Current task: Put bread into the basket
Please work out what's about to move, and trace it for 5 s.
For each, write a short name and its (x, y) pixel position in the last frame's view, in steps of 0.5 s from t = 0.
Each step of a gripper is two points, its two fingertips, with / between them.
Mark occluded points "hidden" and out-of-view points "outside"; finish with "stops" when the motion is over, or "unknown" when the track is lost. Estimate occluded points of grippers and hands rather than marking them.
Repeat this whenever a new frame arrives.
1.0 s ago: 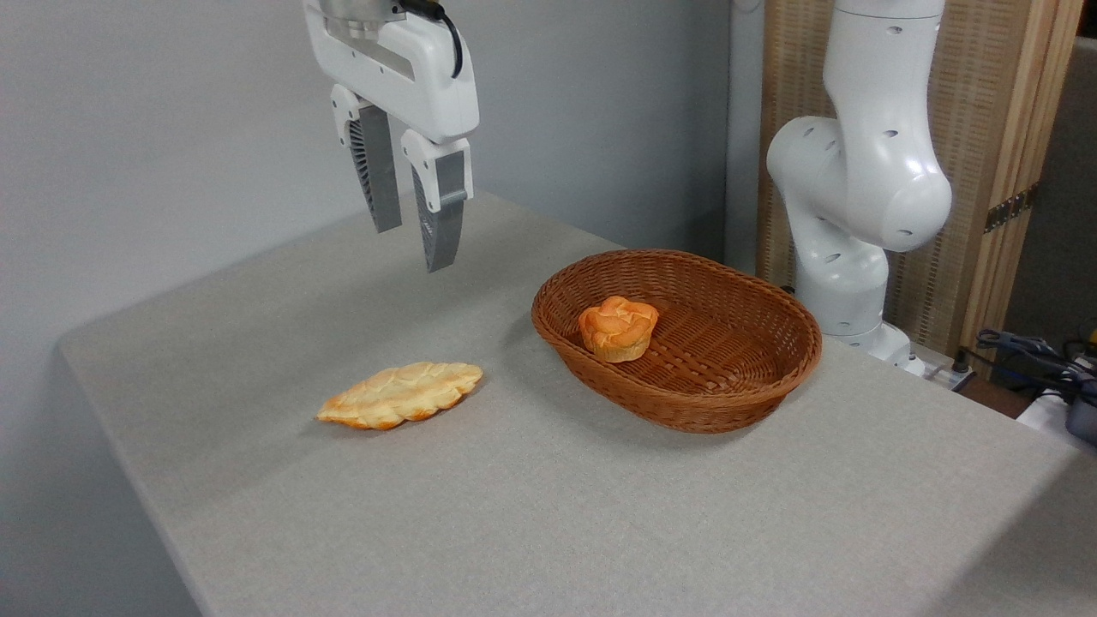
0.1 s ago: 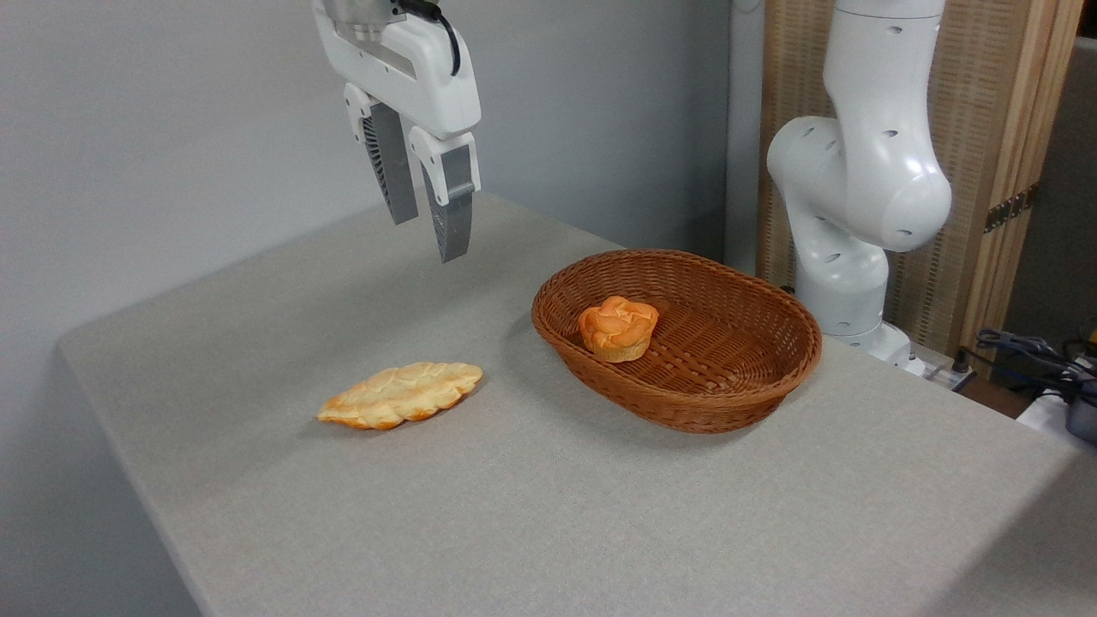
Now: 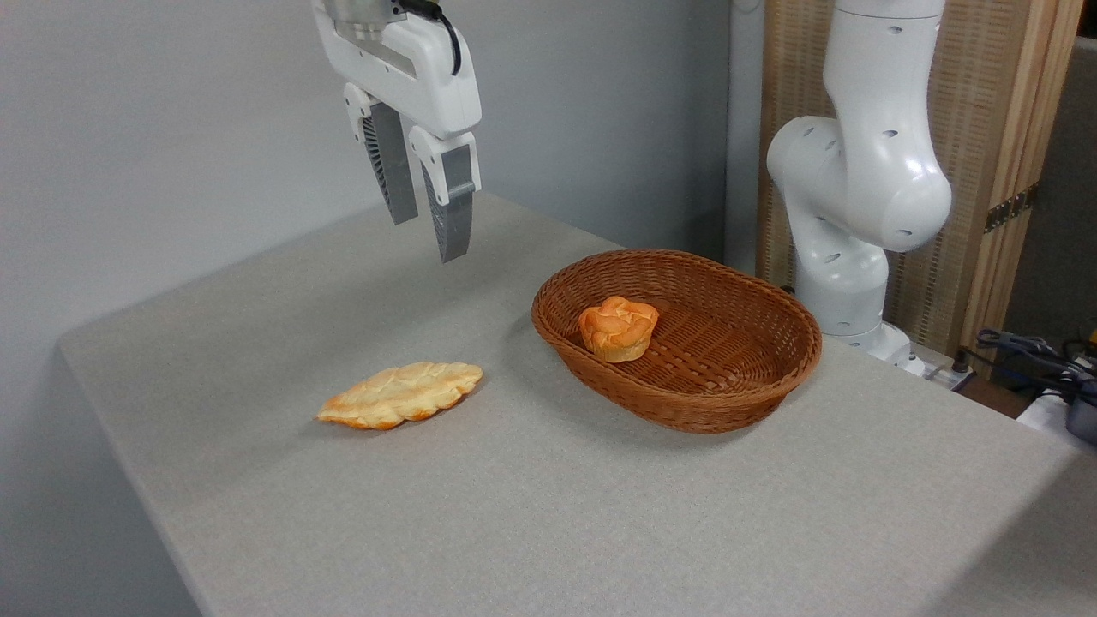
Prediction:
long pale golden bread: (401, 394) (401, 394) (401, 394) (401, 394) (399, 392) (398, 386) (398, 354) (398, 323) (423, 286) (521, 255) (582, 271)
robot gripper: (406, 219)/(453, 257) (403, 226)/(449, 264) (387, 257)/(430, 297) (386, 344)/(408, 384) (403, 375)/(423, 413) (408, 386)/(422, 410) (406, 352)/(419, 374) (404, 318)/(417, 337) (427, 279)/(439, 295) (524, 248)/(538, 261) (586, 264)/(601, 275)

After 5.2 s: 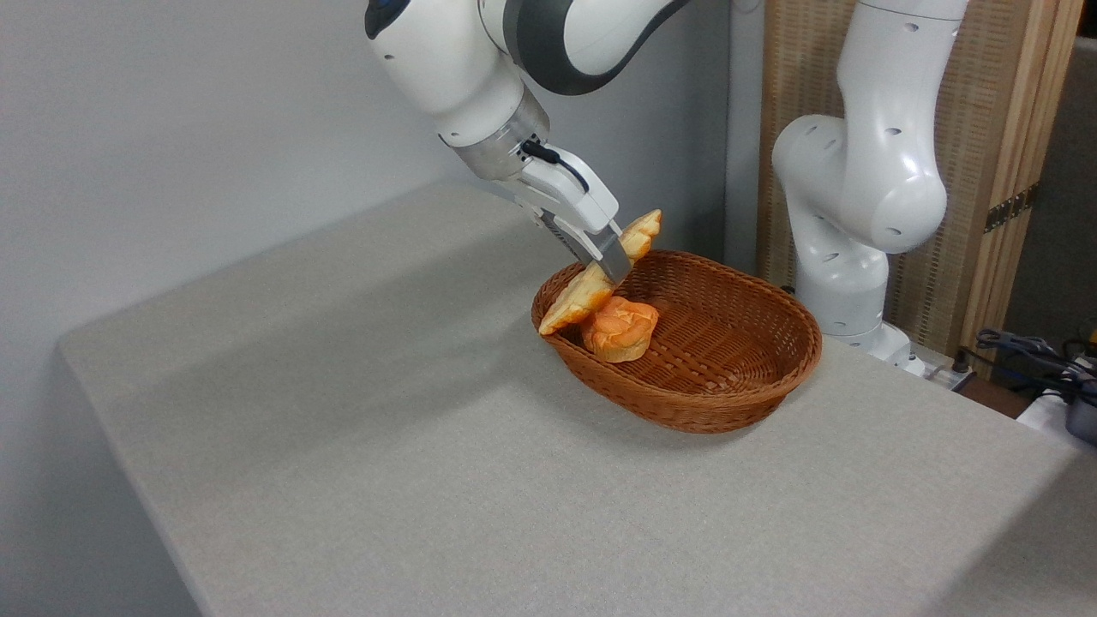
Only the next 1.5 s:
long pale golden bread: (600, 276) (656, 327) (658, 342) (653, 341)
robot gripper: (605, 269)/(620, 279) (560, 257)/(603, 285) (467, 224)/(513, 259) (408, 199)/(453, 235)

